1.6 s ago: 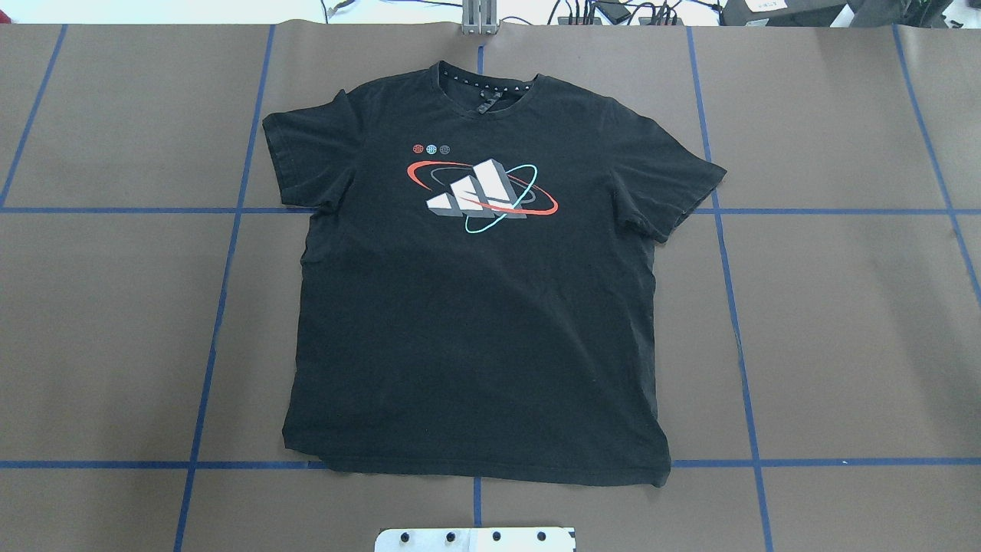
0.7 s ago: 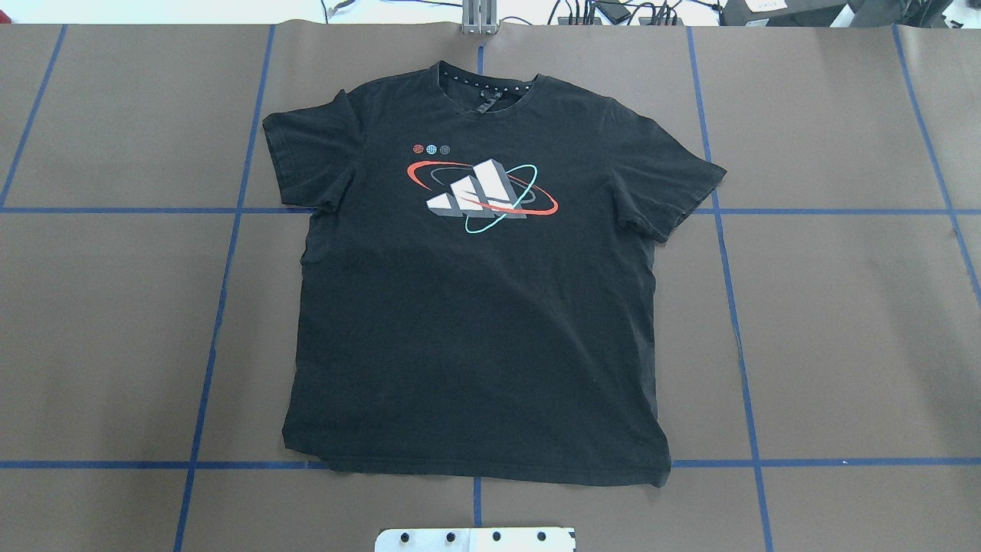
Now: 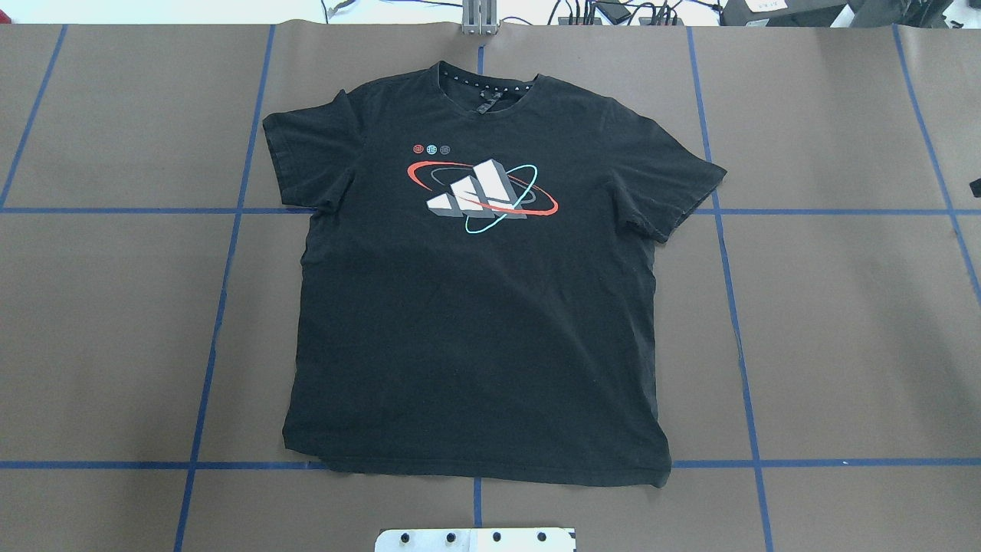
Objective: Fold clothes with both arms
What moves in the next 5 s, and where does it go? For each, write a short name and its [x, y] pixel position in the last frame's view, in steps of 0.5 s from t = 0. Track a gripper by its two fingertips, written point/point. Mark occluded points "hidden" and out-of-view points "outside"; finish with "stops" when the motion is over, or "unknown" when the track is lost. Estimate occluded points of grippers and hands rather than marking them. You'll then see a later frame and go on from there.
robot's right gripper: [975, 192]/outside [866, 138]/[917, 141] [774, 131]/[821, 143] [728, 152]/[770, 161] [711, 163]/[747, 169] [713, 168]/[742, 172] [714, 165]/[726, 167] [712, 161]/[712, 161] [669, 144]/[669, 144] [568, 128]/[568, 128] [542, 130]/[542, 130]

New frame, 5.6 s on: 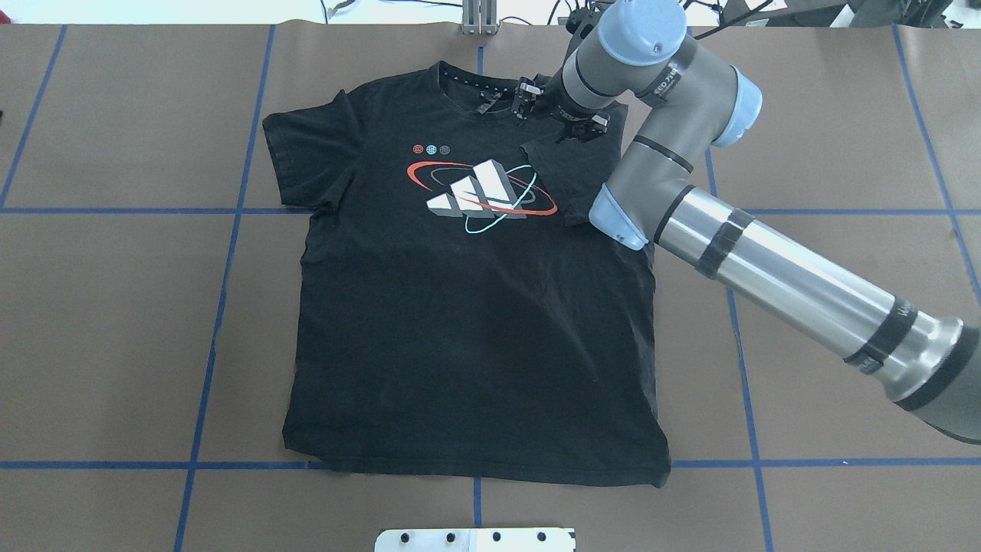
robot's left gripper: outside [166, 84]/[207, 102] [243, 88]/[277, 106] [255, 98]/[283, 114] [259, 113]/[281, 125] [258, 118]/[279, 128] [261, 118]/[280, 129] [266, 119]/[278, 126] [274, 114]/[274, 115] [285, 100]/[286, 100] [327, 94]/[327, 94]
robot's right gripper: [524, 126]/[555, 139] [574, 154]/[622, 174] [613, 158]/[661, 178] [641, 177]/[690, 197] [642, 183]/[691, 202] [642, 184]/[690, 203] [642, 185]/[691, 204] [642, 185]/[691, 205] [643, 187]/[692, 206] [644, 186]/[692, 205] [667, 180]/[716, 200]

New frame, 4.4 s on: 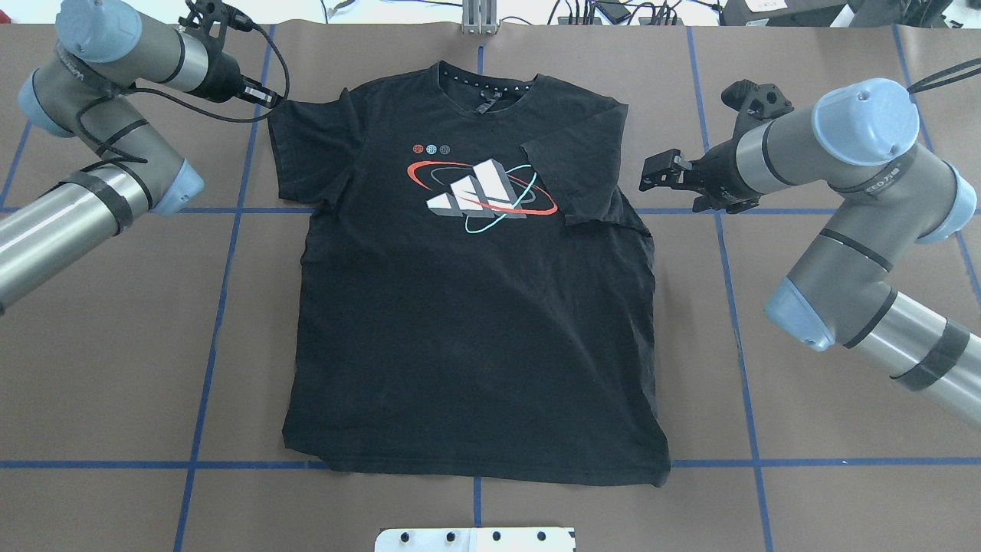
robot's left gripper: [282, 103]/[282, 103] [313, 92]/[314, 92] [403, 117]/[404, 117] [414, 127]/[434, 125] [374, 139]/[421, 136] [351, 165]/[397, 157] [354, 183]/[400, 170] [366, 190]/[413, 178] [357, 196]/[403, 184] [353, 199]/[399, 188] [342, 214]/[388, 204]
robot's right gripper: [643, 186]/[692, 206] [664, 180]/[713, 200] [674, 181]/[723, 200] [673, 179]/[721, 198] [648, 191]/[695, 220] [642, 309]/[688, 341] [662, 398]/[709, 430] [653, 449]/[698, 475] [644, 455]/[685, 478] [655, 461]/[662, 465] [657, 456]/[658, 457]

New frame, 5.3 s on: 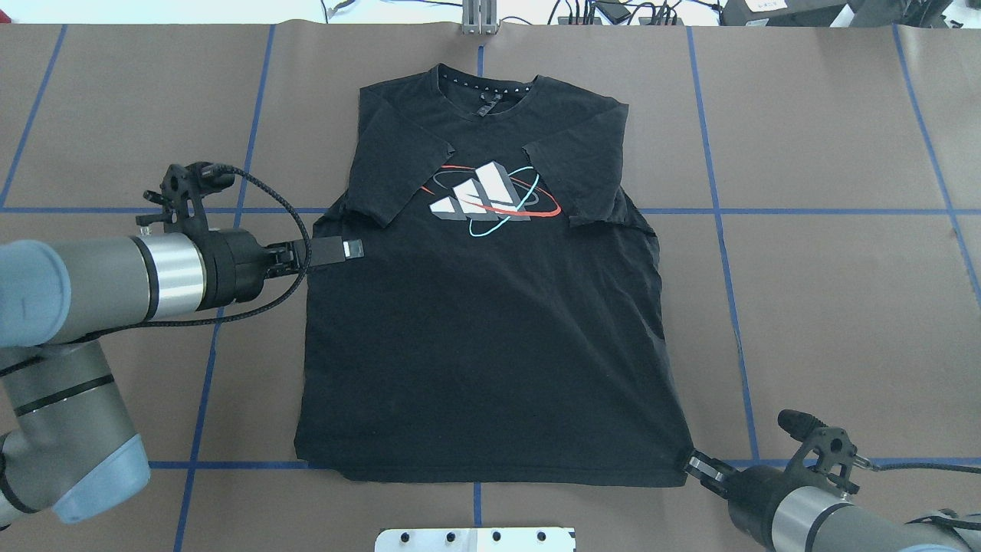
black printed T-shirt: [487, 293] [499, 311] [504, 319] [504, 319] [504, 319] [504, 319] [504, 319] [511, 335] [516, 339] [513, 312] [507, 275]
robot's left gripper: [320, 253]/[364, 244] [286, 363]/[330, 349] [264, 438]/[310, 425] [275, 470]/[318, 461] [303, 477]/[340, 470] [311, 475]/[333, 470] [323, 471]/[324, 471] [314, 473]/[315, 473] [313, 465]/[314, 465] [359, 311]/[360, 311] [345, 203]/[345, 203]
robot's right gripper: [678, 456]/[679, 457] [692, 495]/[694, 496] [689, 504]/[691, 505] [688, 503]/[690, 504] [689, 502]/[691, 503] [688, 502]/[690, 503] [688, 501]/[690, 502] [720, 498]/[722, 499] [756, 470]/[758, 471] [726, 358]/[728, 359] [697, 247]/[699, 248]

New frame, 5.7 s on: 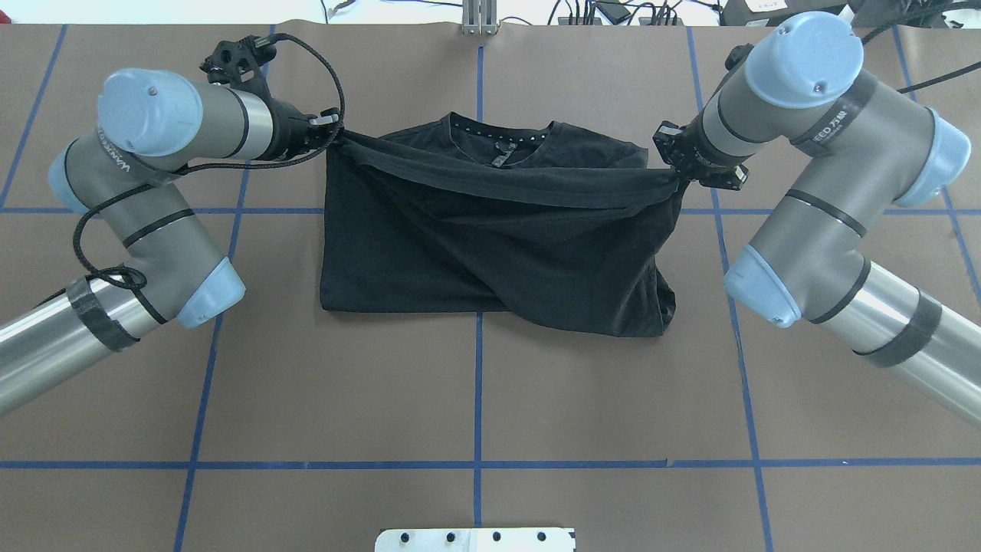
black printed T-shirt: [500, 224] [494, 217] [495, 215] [495, 216] [495, 216] [495, 216] [495, 216] [497, 218] [502, 223] [507, 228] [534, 285]
robot's left gripper: [340, 141]/[340, 140] [333, 127]/[338, 125] [314, 124]/[341, 113] [321, 111]/[348, 99] [322, 110]/[349, 98] [323, 109]/[350, 96] [320, 110]/[347, 97] [311, 116]/[338, 103] [311, 117]/[338, 103] [316, 113]/[344, 100] [320, 122]/[347, 108]
robot's right gripper: [676, 178]/[677, 179] [655, 147]/[657, 148] [624, 110]/[649, 124] [639, 123]/[686, 151] [637, 182]/[676, 219] [627, 247]/[668, 280] [639, 288]/[681, 317] [639, 295]/[674, 319] [652, 306]/[657, 309] [674, 319]/[675, 320] [663, 437]/[665, 438]

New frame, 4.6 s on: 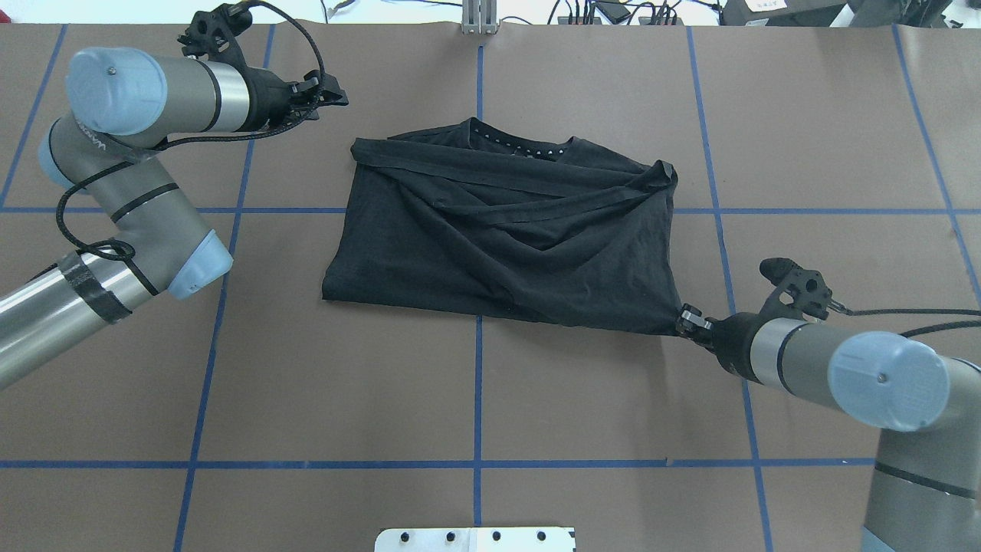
black printed T-shirt: [507, 228] [537, 295] [554, 361] [552, 368] [552, 368] [552, 368] [553, 368] [548, 364] [523, 331] [491, 289] [477, 270]
robot's left gripper: [318, 113]/[346, 99] [319, 125]/[346, 111] [317, 137]/[344, 123] [325, 174]/[352, 161] [334, 262]/[361, 251] [346, 295]/[370, 287] [357, 304]/[376, 299] [366, 293]/[366, 293] [351, 217]/[351, 217] [400, 112]/[400, 112] [405, 78]/[414, 75]
robot's right gripper: [677, 328]/[678, 329] [659, 456]/[660, 457] outside [591, 537]/outside [635, 391]/[692, 442] [656, 347]/[712, 395] [655, 344]/[711, 392] [655, 343]/[711, 391] [657, 340]/[713, 388] [661, 331]/[717, 380] [643, 318]/[695, 367]

